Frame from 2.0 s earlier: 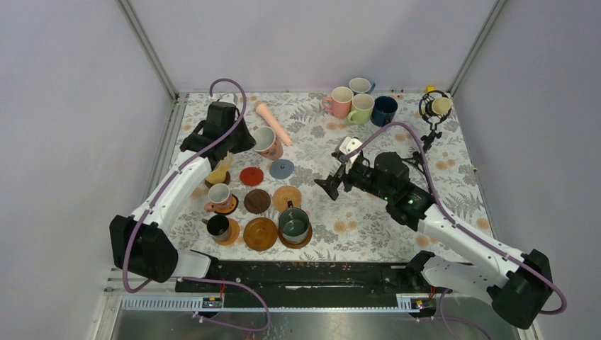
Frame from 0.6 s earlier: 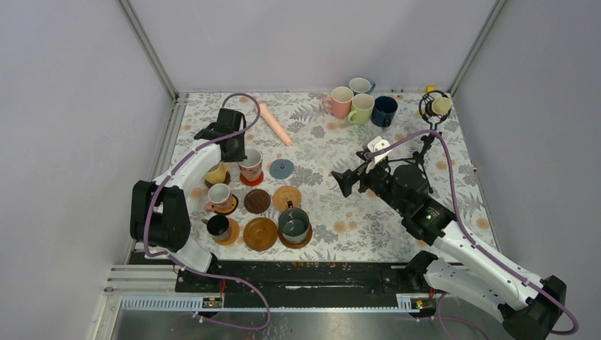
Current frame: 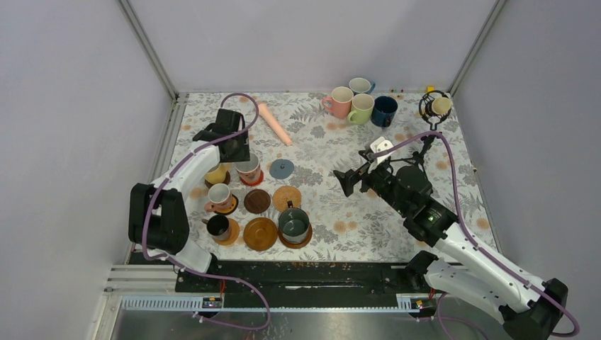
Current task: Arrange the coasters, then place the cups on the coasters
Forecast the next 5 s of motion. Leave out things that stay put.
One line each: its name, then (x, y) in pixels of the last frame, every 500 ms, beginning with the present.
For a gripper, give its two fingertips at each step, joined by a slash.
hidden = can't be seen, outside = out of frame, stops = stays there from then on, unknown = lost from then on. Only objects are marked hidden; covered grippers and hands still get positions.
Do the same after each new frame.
light green mug: (361, 109) (361, 109) (361, 109) (361, 109) (361, 109) (361, 110) (356, 113) (339, 119) (306, 139) (282, 154) (280, 157)
robot's left gripper: (232, 159)/(245, 158) (218, 135)/(247, 133) (227, 173)/(253, 172) (229, 175)/(255, 177) (229, 175)/(256, 177) (229, 175)/(256, 176) (228, 175)/(255, 176) (215, 172)/(244, 172) (211, 172)/(240, 170) stops
robot's right gripper: (335, 169)/(359, 152) (330, 145)/(355, 132) (348, 116)/(366, 108) (345, 111)/(357, 103) (355, 109)/(362, 104) (354, 111)/(356, 109) (356, 114)/(356, 114) (331, 118)/(331, 118) (299, 136)/(299, 136) (276, 150)/(276, 150) (273, 155)/(273, 155)

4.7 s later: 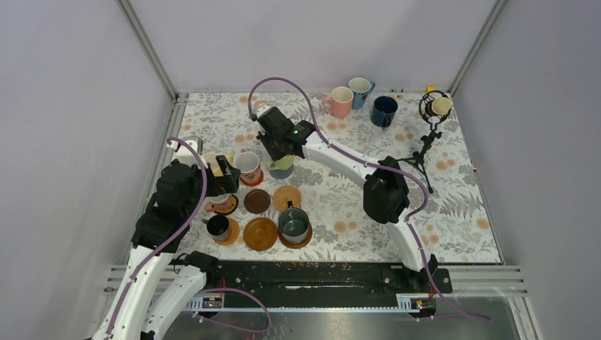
plain pink mug: (338, 102) (338, 102) (338, 102) (338, 102) (338, 102) (338, 102) (337, 103) (332, 106) (310, 133) (284, 165) (264, 175)
robot's left gripper: (210, 172)/(239, 170) (210, 172)/(239, 170) (210, 172)/(239, 170) (210, 172)/(239, 170) (211, 172)/(240, 170) (214, 173)/(243, 171) (218, 175)/(246, 173) (218, 175)/(247, 174) (213, 174)/(242, 172) (197, 173)/(227, 167) (168, 180)/(197, 164)
robot's right gripper: (274, 153)/(274, 153) (274, 158)/(274, 158) (269, 156)/(273, 153) (271, 145)/(280, 138) (330, 99)/(343, 93) (329, 106)/(340, 97) (334, 108)/(342, 100) (328, 111)/(328, 111) (313, 128)/(313, 128) (284, 171)/(284, 171) (257, 175)/(257, 175)

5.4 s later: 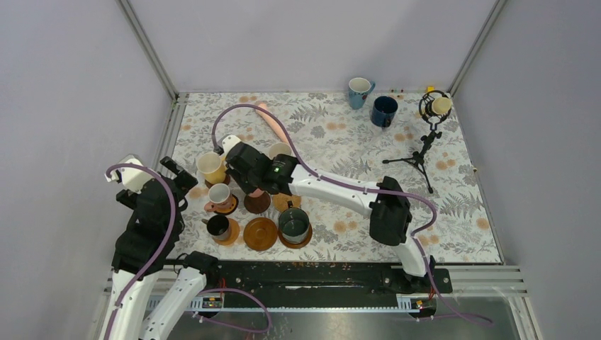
robot's left gripper: (152, 189)/(180, 167) (151, 190)/(179, 167) (151, 190)/(179, 167) (152, 190)/(179, 167) (152, 190)/(179, 167) (159, 185)/(187, 165) (205, 172)/(234, 167) (212, 171)/(241, 168) stops
robot's right gripper: (243, 181)/(243, 181) (241, 188)/(241, 188) (243, 191)/(243, 191) (243, 191)/(243, 191) (242, 193)/(244, 191) (238, 188)/(243, 181) (305, 134)/(315, 127) (340, 98)/(353, 89) stops

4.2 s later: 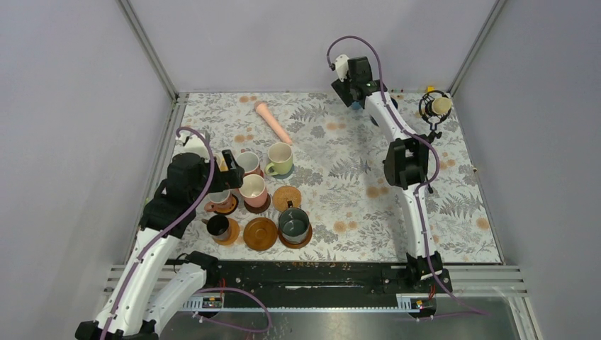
light blue mug: (361, 93) (361, 93) (361, 93) (361, 93) hidden hidden (317, 152) (295, 181) (288, 187) stops
robot's left gripper: (214, 173)/(243, 169) (215, 173)/(244, 170) (216, 173)/(244, 170) (216, 173)/(244, 170) (216, 173)/(244, 169) (210, 172)/(238, 167) (204, 171)/(233, 166) stops
robot's right gripper: (348, 98)/(362, 86) (344, 100)/(356, 88) (345, 99)/(357, 86) (346, 102)/(355, 92) (348, 104)/(348, 104) (335, 99)/(335, 99) (309, 150)/(309, 150) (286, 188)/(286, 188) (281, 192)/(281, 192) stops

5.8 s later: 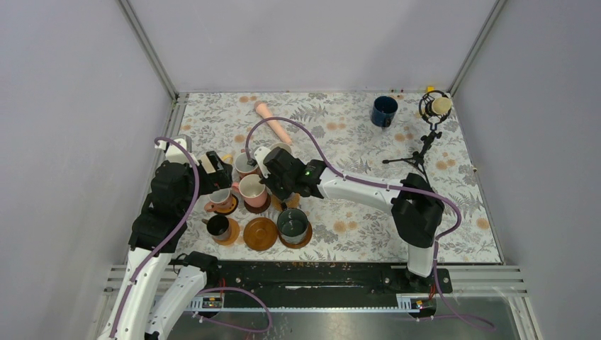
dark navy mug: (384, 111) (384, 111) (384, 111) (384, 111) (384, 111) (384, 111) (383, 110) (379, 105) (349, 128) (293, 173) (267, 199)
robot's left gripper: (201, 171)/(230, 165) (201, 171)/(230, 165) (201, 171)/(230, 165) (201, 171)/(230, 165) (203, 171)/(232, 166) (205, 171)/(234, 166) (206, 171)/(235, 166) (206, 171)/(235, 166) (201, 171)/(230, 165) (184, 175)/(213, 162) (148, 179)/(175, 156)
robot's right gripper: (275, 191)/(275, 191) (275, 193)/(276, 192) (273, 185)/(282, 173) (332, 128)/(351, 116) (368, 109)/(382, 101) (371, 116)/(381, 111) (376, 113)/(377, 112) (375, 102)/(375, 102) (356, 118)/(356, 118) (296, 174)/(296, 174) (258, 195)/(258, 195)

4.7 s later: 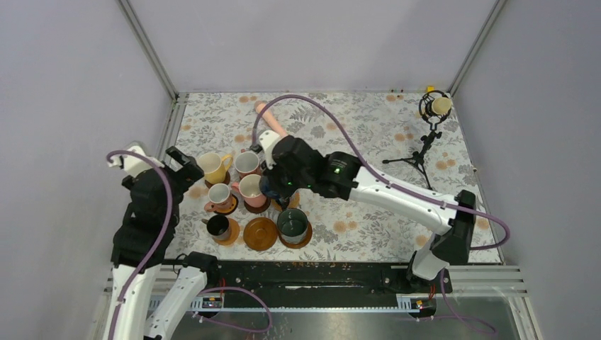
dark navy mug: (274, 187) (264, 206) (257, 220) (258, 224) stops
robot's left gripper: (164, 176)/(192, 157) (133, 184)/(158, 157) (130, 189)/(155, 163) (131, 189)/(156, 162) (133, 189)/(158, 163) (133, 188)/(159, 162) (135, 188)/(160, 162) (135, 188)/(160, 162) (135, 188)/(160, 162) (137, 186)/(162, 161) (196, 164)/(224, 155)
robot's right gripper: (272, 185)/(272, 185) (253, 207)/(253, 207) (248, 221)/(248, 221) (249, 225)/(249, 225) (251, 228)/(251, 228) (249, 229)/(249, 229) (248, 232)/(248, 232) (250, 232)/(250, 232) (247, 233)/(249, 231) (244, 224)/(251, 216) (319, 183)/(348, 168)

